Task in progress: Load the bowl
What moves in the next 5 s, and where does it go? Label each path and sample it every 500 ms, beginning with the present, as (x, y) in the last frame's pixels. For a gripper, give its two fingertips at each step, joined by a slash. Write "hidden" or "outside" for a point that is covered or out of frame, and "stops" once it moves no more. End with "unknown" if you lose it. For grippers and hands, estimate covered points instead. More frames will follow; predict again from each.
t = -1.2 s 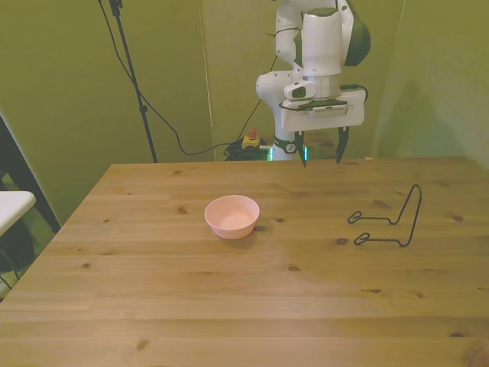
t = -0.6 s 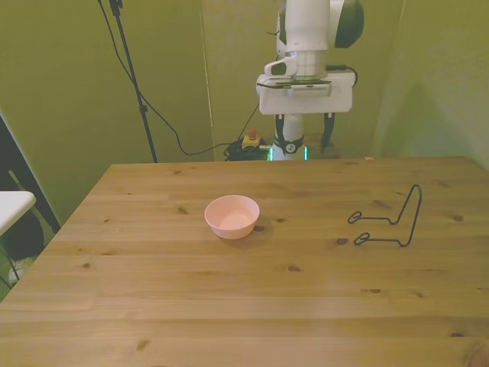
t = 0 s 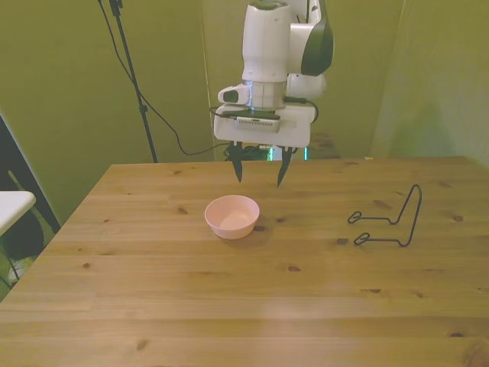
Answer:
pink bowl: (232, 217) (232, 217) (232, 217) (232, 217) (236, 216) (255, 209) (310, 200) (357, 193) (372, 197) (388, 202) (391, 210)
gripper: (242, 178)/(277, 182) (243, 208)/(276, 214) (240, 216)/(273, 223) (245, 222)/(266, 226) (252, 224)/(260, 226) (274, 211)/(274, 211) (343, 182)/(343, 182) (383, 178)/(383, 178) (401, 177)/(401, 177) (405, 182)/(405, 182) (407, 190)/(407, 190)

